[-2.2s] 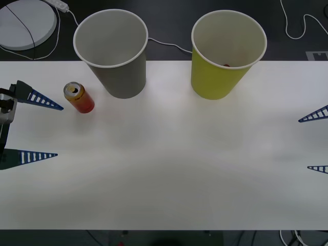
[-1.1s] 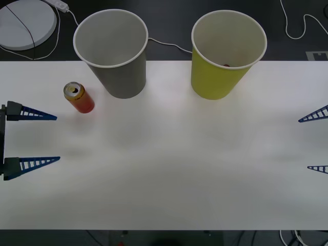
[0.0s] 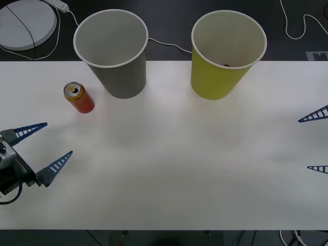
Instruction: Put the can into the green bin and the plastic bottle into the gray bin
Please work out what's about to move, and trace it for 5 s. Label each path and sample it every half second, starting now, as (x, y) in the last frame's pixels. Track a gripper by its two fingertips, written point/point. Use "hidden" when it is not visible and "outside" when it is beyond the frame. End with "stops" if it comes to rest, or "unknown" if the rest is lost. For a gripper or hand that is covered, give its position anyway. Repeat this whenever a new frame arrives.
orange-red drink can: (79, 97) (79, 97) (79, 97) (79, 97) (79, 97) (79, 97) (79, 97) (81, 98) (82, 98) (78, 99) (68, 104)
robot's left gripper: (72, 152)/(48, 126) (73, 146)/(46, 125) (71, 134)/(43, 119) (74, 126)/(47, 113) (84, 120)/(58, 107) (89, 112)/(64, 100) (95, 105)/(70, 94) (98, 103)/(76, 94) (90, 99)/(85, 97) (86, 99)/(81, 96) (76, 105)/(72, 102)

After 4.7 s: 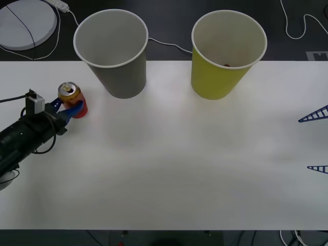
orange-red drink can: (73, 100) (64, 107) (58, 101) (52, 95) (66, 76) (99, 47) (139, 20) (185, 7) (230, 7) (238, 9) (228, 44)
robot's left gripper: (81, 101)/(76, 98) (73, 109)/(69, 105) (67, 112)/(64, 107) (59, 109)/(57, 103) (68, 86)/(65, 79) (104, 58)/(101, 51) (143, 26)/(140, 20) (191, 7)/(187, 1) (237, 5)/(232, 0) (247, 10)/(242, 5) (259, 18)/outside

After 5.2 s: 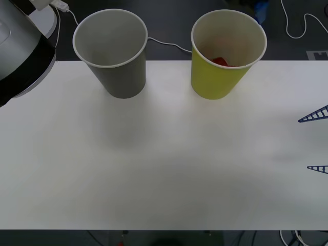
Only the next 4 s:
robot's left gripper: (261, 19)/outside (228, 10)/outside (164, 20)/outside (103, 38)/(95, 8) (60, 65)/(58, 30) (48, 101)/(48, 60) (36, 125)/(42, 83) (31, 144)/(38, 101) (29, 149)/(37, 107)

